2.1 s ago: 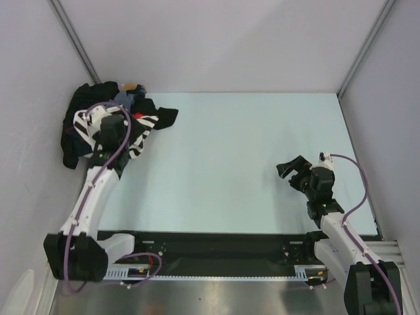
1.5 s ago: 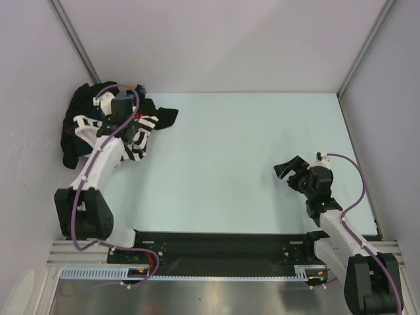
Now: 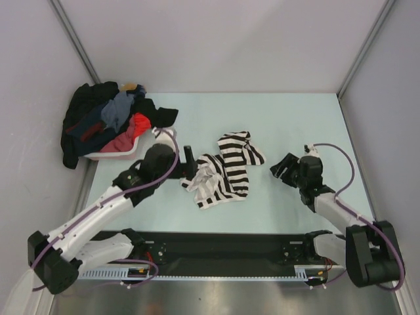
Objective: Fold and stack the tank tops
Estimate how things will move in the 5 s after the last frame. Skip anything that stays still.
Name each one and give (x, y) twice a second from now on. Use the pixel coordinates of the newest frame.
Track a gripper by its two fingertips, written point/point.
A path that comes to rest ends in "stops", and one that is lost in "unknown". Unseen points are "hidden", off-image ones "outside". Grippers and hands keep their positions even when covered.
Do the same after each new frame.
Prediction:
black-and-white striped tank top: (224, 171) (224, 171) (224, 171) (230, 170) (235, 165) (233, 168) (228, 171) stops
robot's left gripper: (174, 164)/(196, 164) (182, 203)/(201, 204) (188, 210)/(205, 211) (199, 204)/(209, 203) (183, 181)/(183, 181) (164, 170)/(164, 170) (169, 127)/(169, 127) (165, 136)/(182, 125) (183, 191)/(198, 188) (195, 196)/(208, 194) (207, 194)/(207, 194)
robot's right gripper: (271, 168)/(282, 174) (265, 157)/(273, 161) (266, 160)/(266, 160) (287, 164)/(287, 164) (300, 163)/(300, 163) (314, 165)/(314, 165) (308, 171)/(308, 171) (301, 176)/(301, 176) stops

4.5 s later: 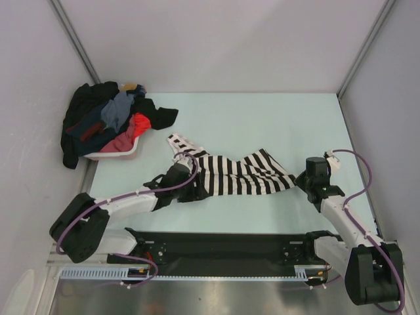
black-and-white striped tank top: (228, 172) (228, 172) (231, 170) (257, 177) (258, 181) (259, 184) (259, 184) (259, 184) (245, 166) (231, 147) (236, 170)
robot's left gripper: (194, 196)/(208, 195) (207, 193)/(208, 193) (197, 173)/(197, 173) (181, 167)/(192, 167) (223, 205)/(237, 220) (249, 208)/(253, 222) (242, 206)/(246, 217) (246, 210)/(246, 210) (224, 178)/(224, 178) (197, 122)/(197, 122) (172, 143)/(172, 143)
robot's right gripper: (300, 179)/(300, 179) (300, 179)/(300, 179) (298, 164)/(298, 164) (308, 146)/(308, 146) (298, 167)/(298, 167) (300, 166)/(300, 166) (300, 167)/(300, 167) (300, 168)/(300, 168) (297, 158)/(297, 158) (298, 102)/(298, 102) (318, 132)/(318, 132)

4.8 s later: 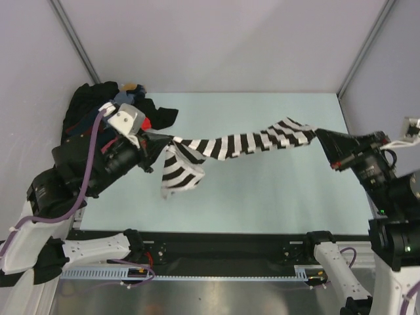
black-and-white striped tank top: (226, 152) (245, 186) (243, 177) (246, 159) (247, 156) (247, 158) (247, 160) stops
robot's left gripper: (172, 136)/(172, 136) (184, 130)/(184, 130) (217, 129)/(217, 129) (215, 110)/(215, 110) (215, 125)/(215, 125) (214, 132)/(214, 132) (211, 135)/(211, 135) (213, 145)/(213, 145) (212, 151)/(212, 151) (209, 154)/(215, 158) (203, 146)/(218, 154)
robot's right gripper: (317, 126)/(317, 126) (303, 121)/(303, 121) (295, 121)/(295, 121) (294, 104)/(294, 104) (295, 110)/(295, 110) (296, 116)/(296, 116) (298, 122)/(298, 122) (300, 133)/(300, 133) (299, 140)/(299, 140) (302, 144)/(302, 144) (303, 139)/(308, 146)

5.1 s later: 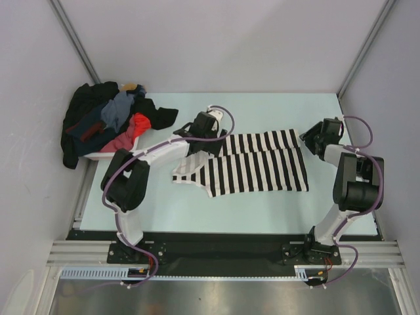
robot's left gripper: (200, 141)/(217, 148) (185, 147)/(200, 149) (192, 146)/(202, 148) (192, 147)/(199, 149) (195, 149)/(195, 149) (184, 143)/(184, 143) (172, 140)/(172, 140) (163, 135)/(173, 132) (175, 159)/(194, 156) (192, 193)/(211, 189) (203, 198)/(219, 192)
robot's right gripper: (301, 136)/(307, 143) (298, 140)/(299, 142) (299, 140)/(299, 141) (299, 140)/(300, 141) (299, 140)/(300, 141) (299, 140)/(299, 141) (299, 140)/(299, 140) (297, 138)/(300, 141) (309, 153)/(314, 160) (309, 179)/(315, 187) (303, 183)/(307, 188)

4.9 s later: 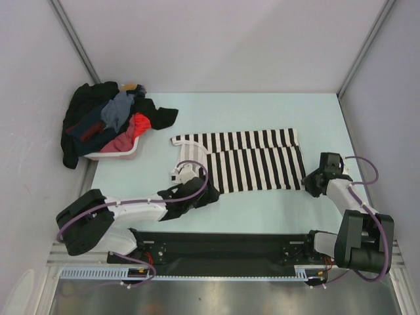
black-and-white striped tank top: (241, 161) (241, 161) (241, 161) (240, 160) (240, 157) (240, 155) stops
robot's left gripper: (201, 198)/(218, 193) (209, 195)/(219, 190) (211, 194)/(211, 194) (210, 190)/(210, 190) (208, 176)/(208, 176) (208, 165)/(208, 165) (207, 159)/(207, 159) (205, 160)/(208, 159) (190, 152)/(207, 151) (176, 163)/(196, 161) (162, 170)/(181, 165)
robot's right gripper: (303, 184)/(307, 189) (304, 186)/(304, 186) (305, 186)/(305, 186) (307, 177)/(307, 177) (306, 164)/(306, 164) (305, 153)/(305, 153) (302, 150)/(302, 150) (300, 150)/(302, 152) (301, 147)/(307, 154) (303, 153)/(307, 157) (298, 171)/(300, 173)

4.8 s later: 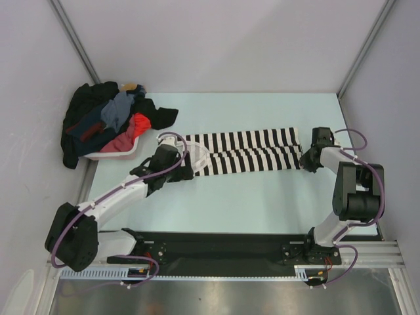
black-and-white striped tank top: (239, 152) (239, 152) (239, 152) (239, 152) (238, 152) (238, 152) (236, 151) (229, 158) (229, 165) stops
robot's left gripper: (171, 174)/(191, 172) (158, 167)/(178, 162) (166, 180)/(183, 174) (170, 178)/(186, 172) (175, 177)/(178, 176) (165, 172)/(179, 166) (173, 168)/(173, 168) (167, 146)/(167, 146) (179, 122)/(188, 119) (161, 143)/(172, 138) (189, 177)/(203, 175)
robot's right gripper: (302, 165)/(304, 167) (281, 196)/(284, 198) (294, 178)/(303, 186) (305, 164)/(312, 173) (302, 166)/(302, 166) (302, 166)/(302, 166) (301, 166)/(301, 166) (277, 192)/(277, 192) (238, 212)/(247, 214) (277, 177)/(286, 182) (284, 183)/(290, 186)

